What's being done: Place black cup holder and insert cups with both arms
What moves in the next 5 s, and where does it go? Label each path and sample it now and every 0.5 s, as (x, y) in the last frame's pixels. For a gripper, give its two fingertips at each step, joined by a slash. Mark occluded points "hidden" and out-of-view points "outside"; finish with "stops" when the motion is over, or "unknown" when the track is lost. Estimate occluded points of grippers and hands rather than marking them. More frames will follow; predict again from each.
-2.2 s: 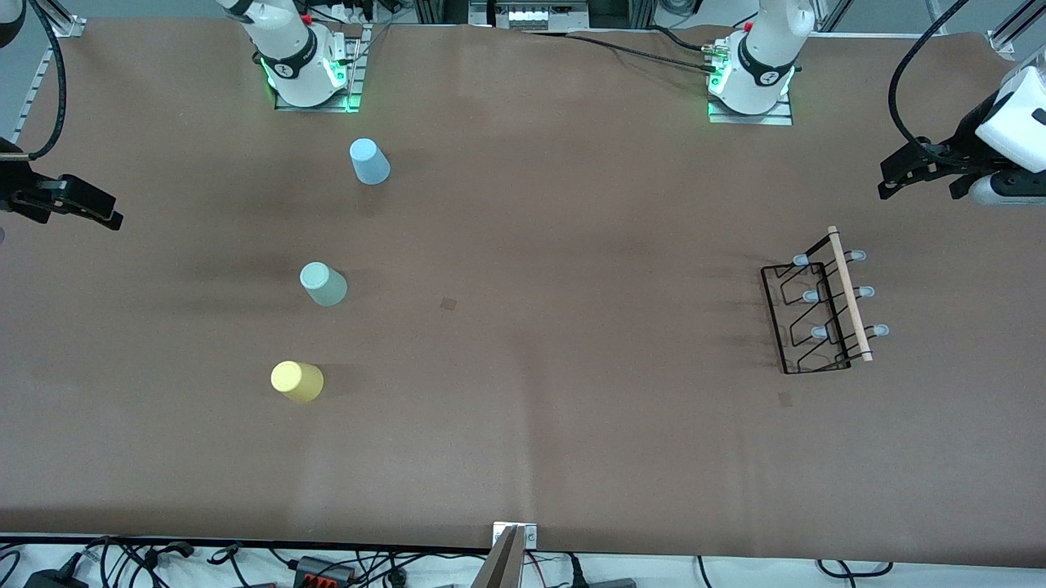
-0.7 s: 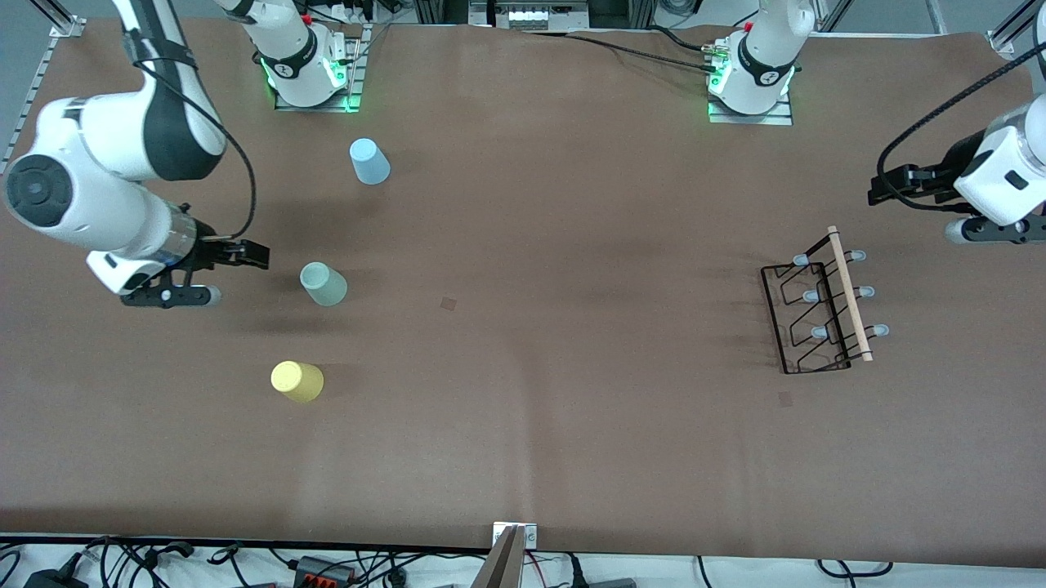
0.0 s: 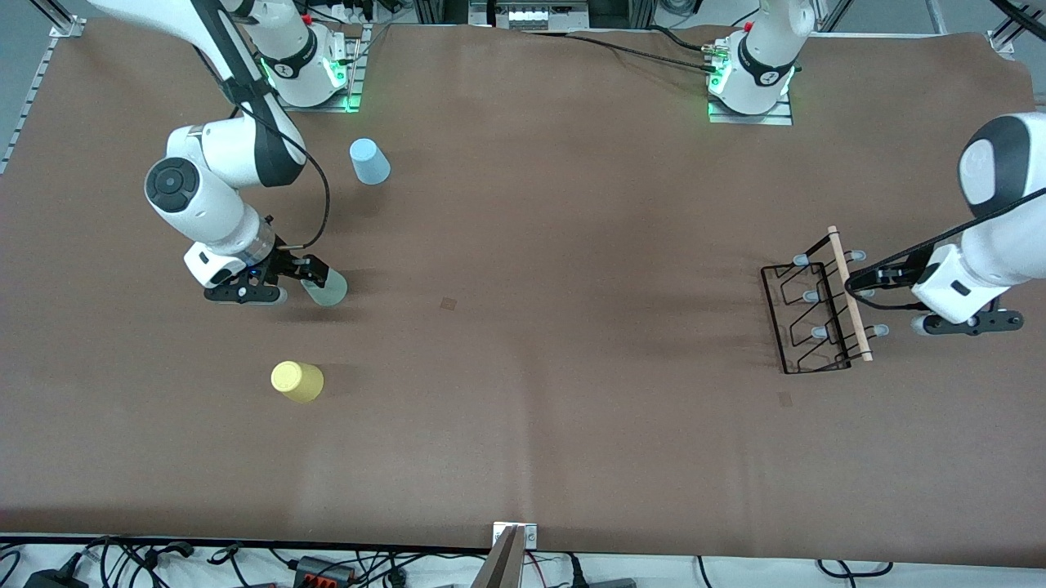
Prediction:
black wire cup holder with wooden handle: (822, 307) (822, 307) (822, 307) (820, 306) (819, 304) (758, 293) (637, 274) (548, 262) (524, 255) stops
pale green cup: (324, 284) (324, 284) (324, 284) (324, 284) (324, 284) (322, 282) (315, 278) (314, 278) (312, 279) (324, 269) (399, 220)
robot's left gripper: (853, 287)/(906, 283) (831, 295)/(870, 293) (832, 291)/(854, 290) (834, 289)/(847, 288) (837, 289)/(845, 288) (793, 268)/(802, 269) (646, 238)/(654, 240) (542, 227)/(550, 228) (518, 227)/(526, 229) (524, 235)/(564, 242) (647, 260)/(704, 264)
robot's right gripper: (277, 283)/(320, 284) (291, 284)/(333, 284) (298, 280)/(339, 280) (299, 279)/(339, 279) (306, 280)/(335, 280) (302, 273)/(332, 272) (293, 269)/(325, 269) (293, 270)/(325, 270) (293, 271)/(324, 270) (292, 268)/(324, 270) (387, 202)/(419, 212)

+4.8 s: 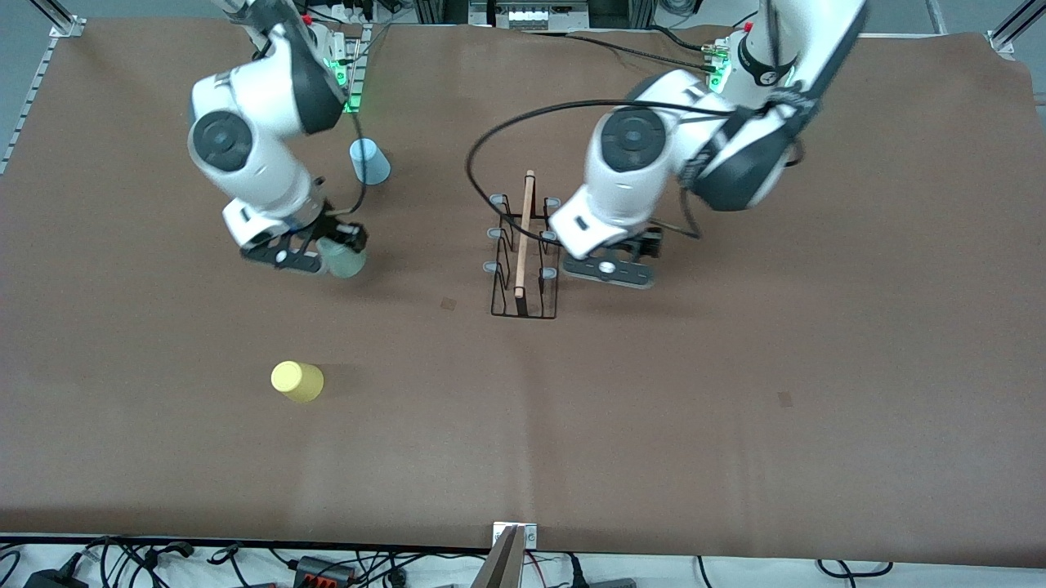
pale green cup: (342, 255) (451, 194) (493, 195) (497, 208) stops
yellow cup: (297, 381) (297, 381) (297, 381) (297, 381) (297, 381) (297, 381) (297, 381) (297, 381) (297, 381) (300, 385) (371, 339)
robot's left gripper: (581, 247)/(633, 256) (722, 287)/(782, 289) (821, 282)/(882, 280) (859, 249)/(921, 244) (868, 235)/(932, 230) (890, 223)/(957, 220) (876, 217)/(940, 213) (865, 197)/(929, 193) stops
robot's right gripper: (326, 241)/(358, 248) (446, 169)/(476, 181) (479, 179)/(508, 191) (483, 192)/(512, 203) (452, 204)/(493, 221) (308, 282)/(355, 287) (251, 342)/(300, 333) (264, 376)/(309, 365) (267, 383)/(312, 371) (277, 386)/(308, 377) (350, 328)/(384, 329)

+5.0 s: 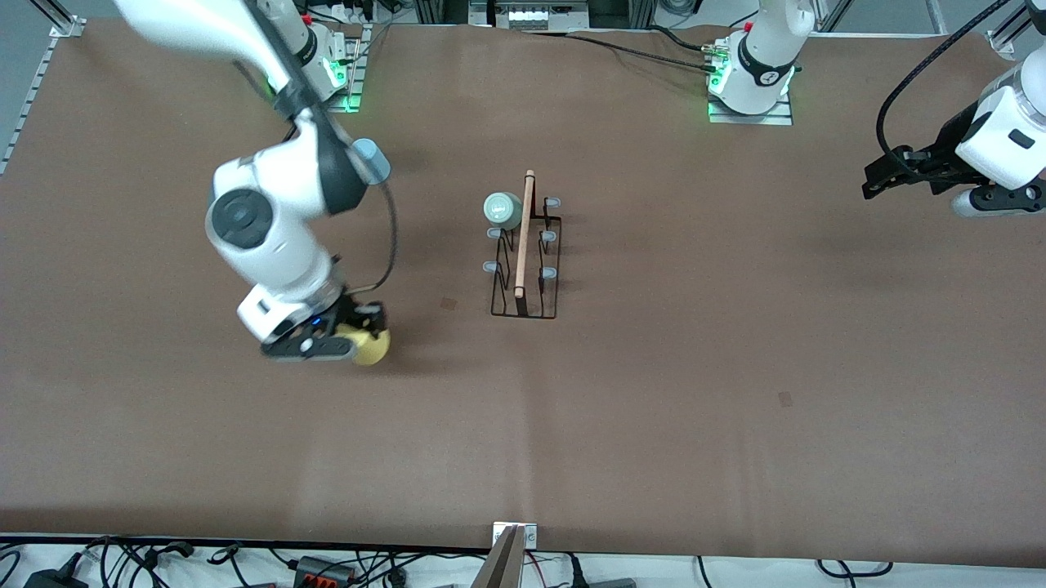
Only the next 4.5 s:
yellow cup: (364, 343) (468, 277) (490, 266) (492, 273) stops
robot's right gripper: (341, 335)/(376, 334) (454, 260)/(487, 268) (469, 253)/(501, 262) (469, 254)/(503, 264) (393, 266)/(441, 281) (118, 248)/(176, 262) (49, 200)/(110, 212) (79, 212)/(140, 220) stops

